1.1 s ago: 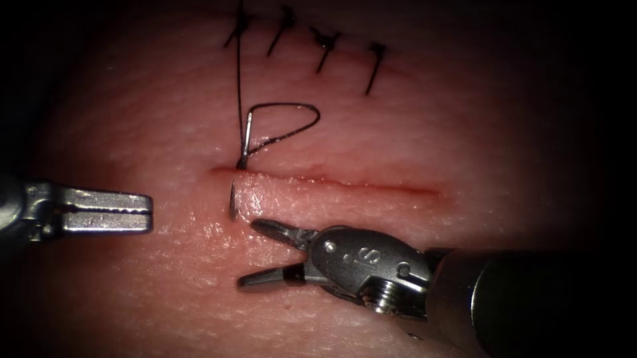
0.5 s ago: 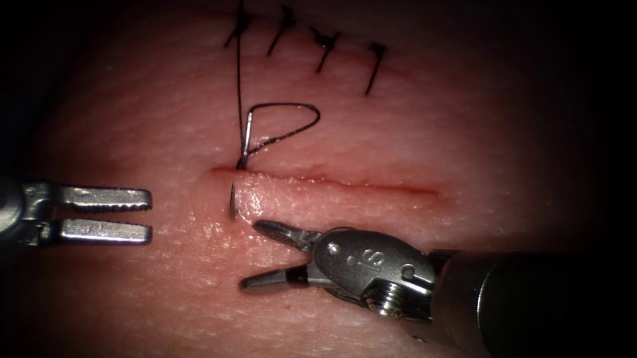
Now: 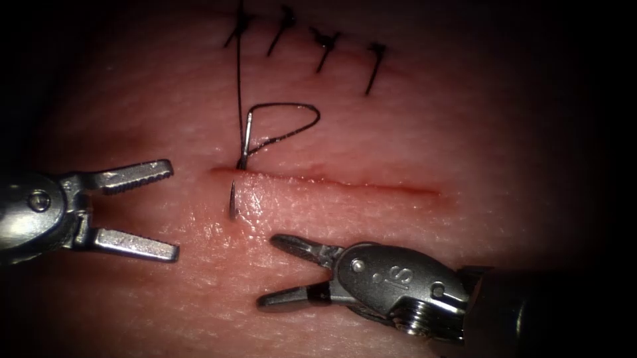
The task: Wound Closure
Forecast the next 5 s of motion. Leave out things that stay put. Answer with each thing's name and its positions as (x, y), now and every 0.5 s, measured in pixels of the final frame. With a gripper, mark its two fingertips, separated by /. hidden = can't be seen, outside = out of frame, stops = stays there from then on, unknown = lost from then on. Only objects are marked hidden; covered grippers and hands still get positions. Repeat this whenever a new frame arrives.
curved metal suture needle: (240, 167) (240, 167) (240, 167) (240, 167) (240, 167) (239, 169) (238, 170) (224, 189) (202, 219) (176, 247) (164, 232)
black suture thread: (263, 104) (263, 104) (263, 104) (263, 104) (263, 105) (263, 105) (264, 105) (261, 115) (257, 131) (234, 139) (238, 111)
left gripper: (172, 167)/(178, 254) (231, 169)/(240, 250) (245, 158)/(256, 237) (249, 165)/(257, 239) (260, 191)/(263, 258) (255, 194)/(257, 242) (250, 197)/(251, 225) (238, 209)/(237, 228) (221, 228)/(216, 245) (191, 250)/(185, 264) (165, 246)/(153, 275)
right gripper: (272, 240)/(258, 302) (283, 244)/(270, 309) (290, 255)/(277, 323) (290, 260)/(277, 330) (290, 267)/(277, 337) (290, 271)/(277, 341) (290, 275)/(278, 345) (293, 268)/(281, 336) (300, 254)/(288, 320) stops

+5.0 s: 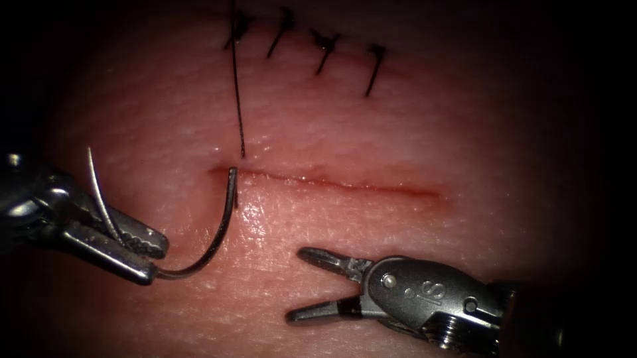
curved metal suture needle: (164, 232) (167, 109) (98, 78) (102, 111) (101, 145) (96, 168) (95, 175) (95, 176) (92, 173) (84, 165) (83, 163)
black suture thread: (238, 111) (225, 103) (218, 95) (225, 94) (225, 88) (218, 83) (216, 93) (217, 114) (214, 143) (202, 181) (197, 193)
left gripper: (165, 246)/(153, 275) (127, 206)/(122, 250) (42, 133)/(44, 187) (56, 219)/(60, 262) (70, 267)/(74, 301) (73, 278)/(77, 308) (74, 281)/(78, 310) (74, 279)/(78, 307) (72, 273)/(76, 301) (64, 262)/(68, 290) (63, 260)/(67, 287)
right gripper: (298, 253)/(286, 318) (296, 248)/(283, 311) (292, 244)/(278, 307) (284, 235)/(269, 297) (270, 213)/(252, 273) (249, 194)/(231, 247) (232, 207)/(217, 248) (228, 251)/(221, 273) (226, 277)/(223, 287) outside outside

